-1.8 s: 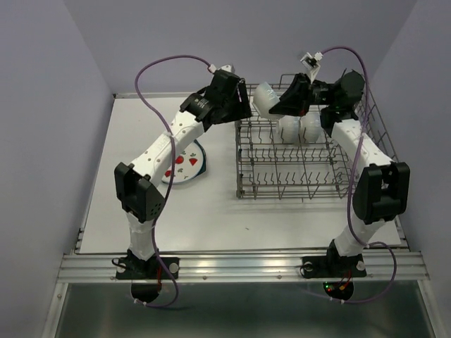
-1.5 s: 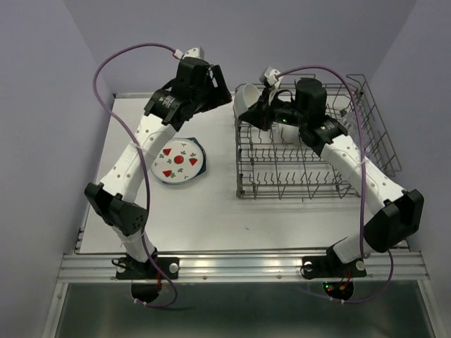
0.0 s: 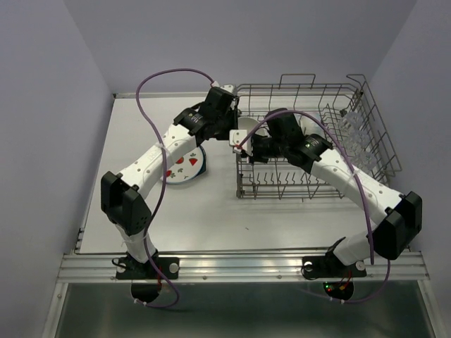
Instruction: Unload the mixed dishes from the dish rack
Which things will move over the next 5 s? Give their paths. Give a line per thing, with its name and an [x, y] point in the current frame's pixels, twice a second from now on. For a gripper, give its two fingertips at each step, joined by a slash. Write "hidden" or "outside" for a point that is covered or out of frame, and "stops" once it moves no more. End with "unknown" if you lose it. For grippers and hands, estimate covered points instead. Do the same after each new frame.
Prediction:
white bowl: [249, 132] [206, 124] [164, 117] [143, 123] [142, 127] stops
robot's left gripper: [233, 135]/[238, 135] [205, 113]/[210, 111] [139, 112]/[144, 109] [132, 132]/[136, 129] [131, 135]/[135, 132] [127, 140]/[143, 129] [141, 115]/[160, 104] [219, 127]/[241, 123] [234, 139]/[242, 137] [239, 141]/[240, 141] [238, 140]/[239, 140]
robot's right gripper: [238, 155]/[238, 154] [227, 149]/[236, 123] [229, 126]/[252, 116] [272, 121]/[295, 124] [273, 121]/[295, 125] [273, 120]/[296, 124] [276, 118]/[299, 122] [293, 114]/[315, 120] [289, 120]/[309, 125] [285, 120]/[304, 124] [280, 120]/[297, 123]

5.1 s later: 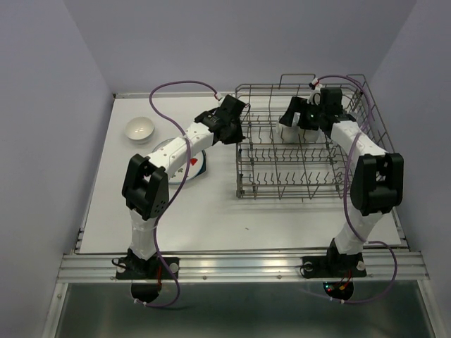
white bowl: [288, 129] [288, 129] [288, 129] [288, 126] [288, 123] [288, 108] [286, 104] [276, 94] [280, 119] [265, 135] [266, 136]
robot's left gripper: [238, 140]/[240, 140] [238, 141]/[240, 140] [238, 141]/[239, 141] [238, 141]/[239, 140] [237, 141]/[238, 141] [236, 141]/[237, 141] [237, 141]/[238, 140] [230, 122]/[247, 117] [223, 113]/[247, 108] [245, 118]/[268, 120] [253, 133]/[254, 133]
robot's right gripper: [279, 121]/[296, 124] [280, 125]/[290, 127] [285, 125]/[289, 126] [286, 122]/[288, 123] [287, 118]/[288, 120] [288, 106]/[288, 106] [288, 104]/[288, 104] [265, 105]/[265, 105] [277, 137]/[277, 136] [267, 154]/[267, 153] [263, 155]/[263, 154]

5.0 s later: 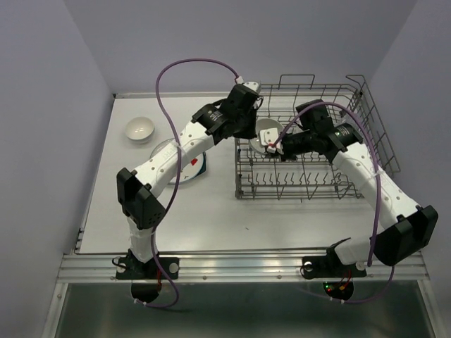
white bowl: [266, 136] [261, 124] [189, 118] [134, 117] [138, 119] [140, 125] [139, 130] stops
robot's left gripper: [253, 133]/[254, 133] [246, 128]/[247, 128] [149, 119]/[150, 118] [122, 130]/[123, 129] [128, 130]/[129, 129] [128, 136]/[130, 134] [119, 132]/[133, 119] [119, 123]/[136, 108] [171, 107]/[193, 97] [225, 142]/[246, 139] [237, 143]/[238, 142]
robot's right gripper: [263, 155]/[263, 154] [263, 167]/[260, 139] [251, 128]/[266, 106] [255, 117]/[275, 103] [256, 117]/[277, 103] [257, 118]/[278, 103] [258, 117]/[280, 103] [270, 107]/[295, 98] [316, 97]/[340, 100] [311, 113]/[330, 118] [304, 120]/[322, 124]

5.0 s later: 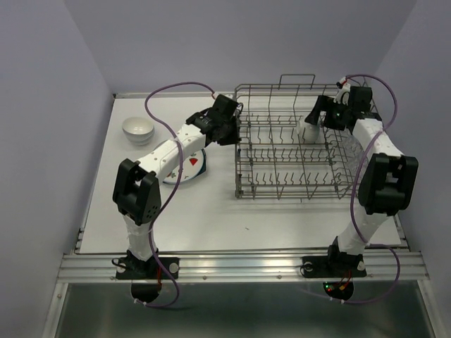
white bowl: [309, 127] [309, 127] [309, 127] [309, 125] [309, 122] [311, 105] [306, 98] [301, 87] [272, 114] [263, 126] [263, 131]
robot's left gripper: [237, 143]/[238, 142] [237, 142]/[238, 142] [237, 142]/[238, 142] [237, 142]/[238, 142] [236, 141]/[237, 141] [236, 140]/[237, 140] [233, 137]/[241, 135] [222, 107]/[246, 101] [215, 92]/[241, 89] [236, 122]/[259, 123] [250, 136]/[250, 136]
robot's right gripper: [304, 120]/[322, 124] [303, 126]/[313, 129] [306, 126]/[309, 127] [306, 119]/[307, 120] [307, 114]/[308, 116] [310, 99]/[310, 99] [308, 97]/[308, 97] [299, 89]/[299, 88] [265, 128]/[266, 126] [257, 148]/[257, 147] [257, 153]/[257, 151]

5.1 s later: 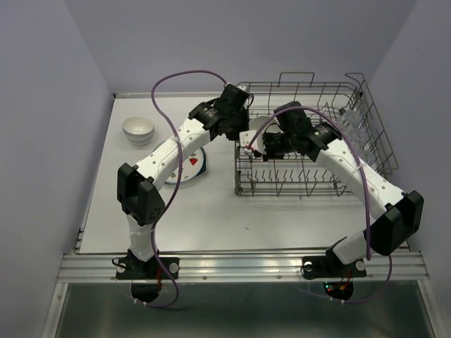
white bowl: [264, 132] [226, 114] [140, 108] [136, 117] [136, 118] [134, 120] [136, 121] stops
robot's left gripper: [249, 138]/[249, 138] [211, 114]/[212, 113] [129, 121]/[130, 120] [126, 129]/[126, 129] [125, 131]/[126, 131] [124, 133]/[125, 132] [124, 135]/[128, 131] [120, 136]/[133, 122] [131, 104]/[150, 88] [203, 122]/[226, 116] [229, 143]/[246, 141]
robot's right gripper: [257, 155]/[256, 152] [250, 162]/[249, 133] [247, 149]/[253, 122] [247, 143]/[258, 118] [249, 141]/[260, 117] [249, 141]/[261, 117] [249, 141]/[261, 117] [249, 141]/[261, 117] [256, 118]/[278, 103] [330, 93]/[356, 100] [337, 94]/[361, 105]

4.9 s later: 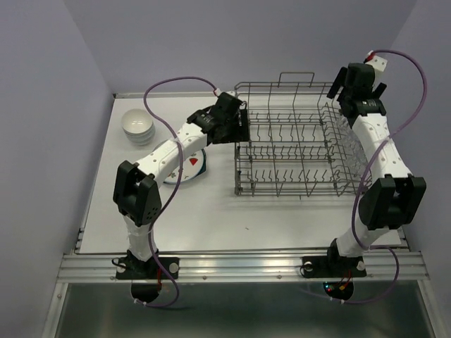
clear drinking glass: [350, 119] hidden hidden hidden hidden hidden hidden [325, 104] [289, 99] [261, 108] [246, 118]
robot's left gripper: [227, 140]/[246, 138] [236, 147]/[239, 147] [238, 148]/[239, 148] [238, 148]/[239, 148] [238, 148]/[239, 148] [238, 148]/[240, 148] [239, 148]/[240, 148] [237, 146]/[249, 145] [224, 121]/[249, 123] [215, 118]/[239, 129] [217, 120]/[240, 133]
robot's right gripper: [339, 92]/[364, 102] [336, 102]/[357, 113] [340, 108]/[360, 120] [341, 113]/[361, 125] [345, 114]/[360, 124] [347, 113]/[361, 122] [350, 100]/[367, 109] [332, 92]/[349, 99] [295, 84]/[302, 93] [255, 102]/[254, 114] [254, 101]/[250, 113]

